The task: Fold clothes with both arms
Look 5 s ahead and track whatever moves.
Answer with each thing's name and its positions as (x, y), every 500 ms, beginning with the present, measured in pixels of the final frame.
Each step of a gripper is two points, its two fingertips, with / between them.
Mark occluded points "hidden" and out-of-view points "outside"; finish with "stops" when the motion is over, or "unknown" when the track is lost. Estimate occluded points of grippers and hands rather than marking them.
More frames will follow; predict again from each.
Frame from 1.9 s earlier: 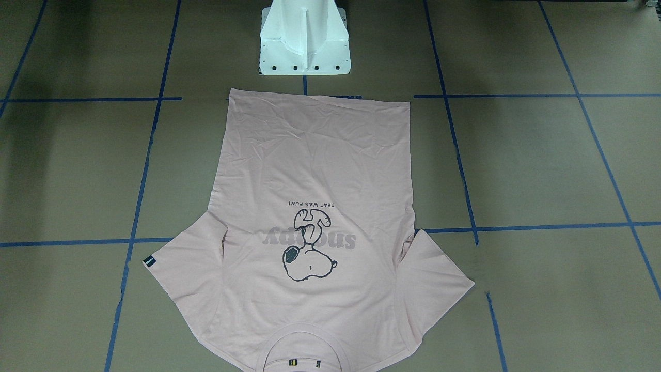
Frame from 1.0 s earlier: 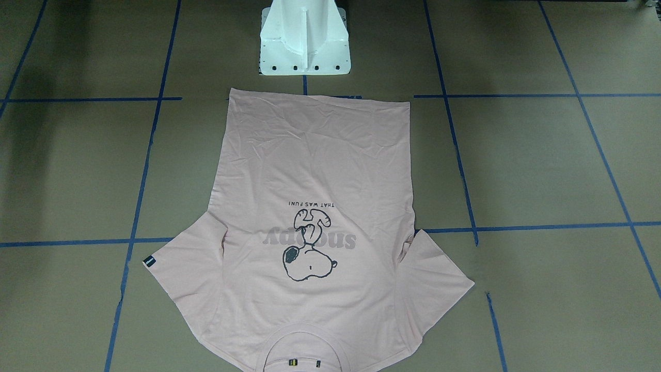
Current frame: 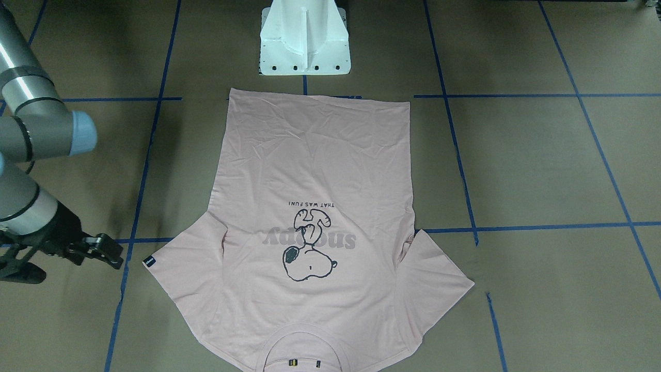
robot's left gripper: outside outside outside outside outside outside outside outside outside outside/(646, 109) (589, 197)/(552, 187)
robot's right gripper: (118, 265)/(79, 263) (159, 268)/(132, 262) (156, 274)/(132, 268) (156, 273)/(134, 267) (154, 270)/(143, 267) (154, 266)/(153, 265) (188, 268)/(187, 268) (235, 283)/(235, 282) (259, 285)/(235, 280) (263, 273)/(223, 268) (183, 242)/(144, 243)

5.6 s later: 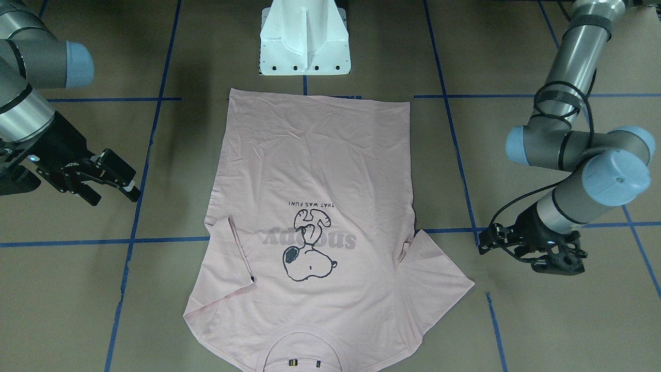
robot's left gripper: (516, 255)/(482, 251) (491, 270)/(461, 265) (478, 275)/(455, 271) (481, 284)/(458, 280) (479, 290)/(458, 287) (461, 290)/(459, 290) (414, 286)/(414, 286) (371, 276)/(371, 276) (370, 281)/(363, 281) (383, 244)/(356, 240) (393, 218)/(367, 213)
robot's right gripper: (138, 200)/(101, 204) (133, 192)/(95, 196) (131, 193)/(93, 197) (126, 194)/(89, 198) (124, 194)/(87, 198) (126, 194)/(89, 197) (130, 192)/(93, 196) (134, 191)/(96, 195) (142, 190)/(105, 194) (209, 167)/(176, 169) (255, 120)/(228, 115)

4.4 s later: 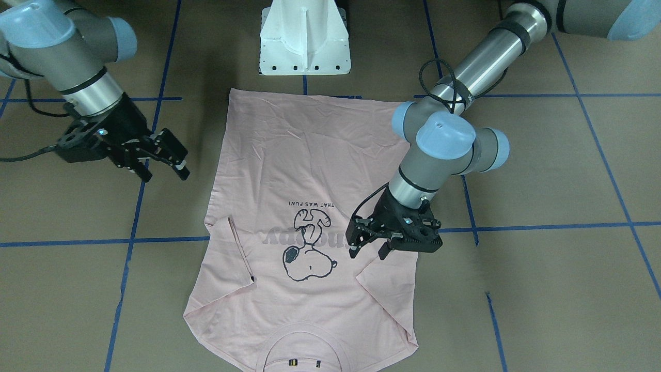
robot's left gripper: (378, 260)/(351, 259) (392, 220)/(366, 215) (394, 218)/(367, 212) (394, 217)/(366, 212) (395, 218)/(367, 212) (395, 218)/(367, 212) (395, 217)/(366, 212) (398, 180)/(371, 176) (413, 135)/(389, 136) (420, 114)/(398, 117) (413, 108)/(398, 111)
robot's right gripper: (185, 179)/(150, 181) (249, 132)/(220, 129) (255, 104)/(231, 96) (250, 101)/(228, 91) (246, 99)/(230, 91) (244, 98)/(229, 90) (239, 95)/(236, 93) (241, 90)/(240, 90) stops

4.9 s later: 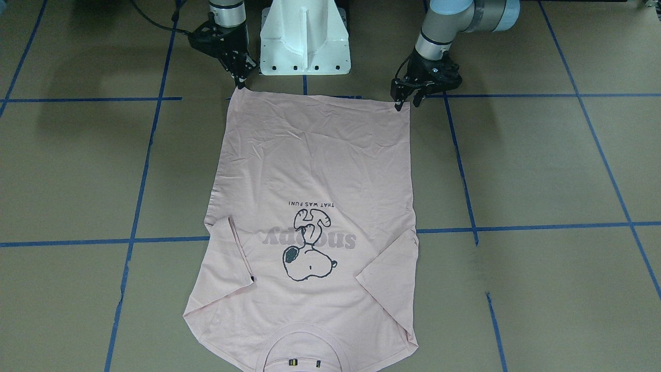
pink Snoopy T-shirt: (311, 236) (311, 236) (311, 236) (311, 235) (310, 234) (308, 214) (306, 205) (305, 223) (305, 242) (305, 256) (306, 259)
robot's left gripper: (415, 107)/(396, 111) (412, 108)/(399, 111) (411, 106)/(399, 108) (403, 106)/(403, 106) (396, 92)/(395, 92) (387, 51)/(387, 51) (382, 70)/(381, 70) (392, 163)/(392, 163) (412, 242)/(411, 242) (421, 279)/(421, 279) (426, 296)/(426, 296)
robot's right gripper: (241, 90)/(240, 89) (241, 90)/(240, 89) (240, 90)/(240, 89) (240, 90)/(240, 90) (237, 86)/(236, 86) (211, 63)/(211, 63) (208, 88)/(207, 88) (197, 186)/(196, 185) (184, 269)/(183, 269) (186, 302)/(186, 302) (189, 303)/(188, 302)

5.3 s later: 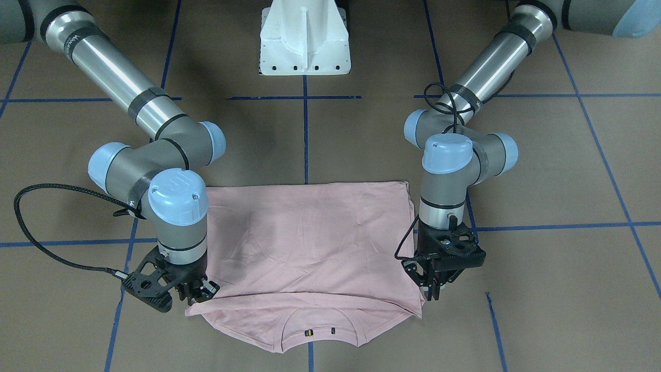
pink Snoopy T-shirt: (307, 261) (307, 261) (307, 261) (307, 261) (307, 261) (307, 261) (303, 257) (296, 249) (280, 215) (258, 166) (253, 154)
robot's left gripper: (434, 300)/(427, 300) (437, 296)/(421, 297) (437, 293)/(422, 293) (437, 292)/(421, 292) (436, 291)/(421, 292) (439, 291)/(423, 292) (442, 290)/(427, 291) (441, 289)/(426, 290) (434, 268)/(418, 267) (414, 222)/(398, 221) (390, 168)/(373, 168)
robot's right gripper: (192, 302)/(188, 300) (216, 284)/(190, 271) (216, 206)/(192, 195) (215, 190)/(193, 180) (216, 191)/(198, 182) (215, 192)/(200, 185) (208, 191)/(208, 191) (203, 183)/(203, 183) (208, 104)/(207, 104) (220, 51)/(219, 50) (220, 74)/(201, 68)

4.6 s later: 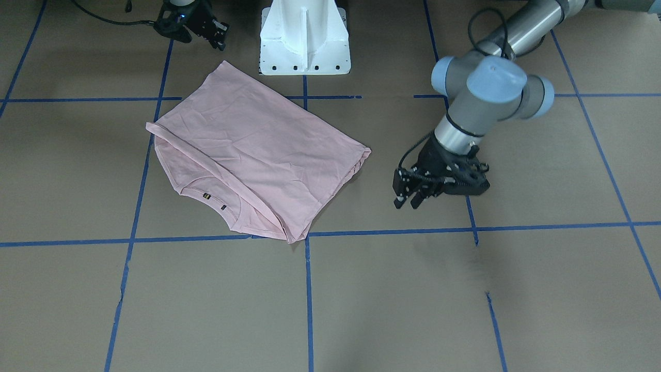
pink Snoopy T-shirt: (253, 154) (253, 154) (253, 154) (253, 154) (253, 154) (254, 155) (268, 161) (287, 178) (309, 199) (329, 219) (329, 219)
robot's left gripper: (411, 207)/(395, 207) (383, 161)/(365, 162) (377, 153)/(359, 155) (375, 155)/(358, 156) (369, 155)/(359, 156) (366, 154)/(363, 154) (378, 167)/(378, 167) (402, 224)/(402, 224) (420, 299)/(419, 299) (419, 284)/(410, 283) (424, 266)/(413, 266)
robot's right gripper: (222, 51)/(217, 49) (218, 84)/(194, 76) (203, 112)/(178, 102) (199, 117)/(174, 107) (197, 118)/(173, 107) (197, 119)/(172, 108) (197, 119)/(173, 108) (197, 119)/(173, 108) (201, 121)/(176, 110) (235, 131)/(211, 121) (274, 131)/(251, 121)

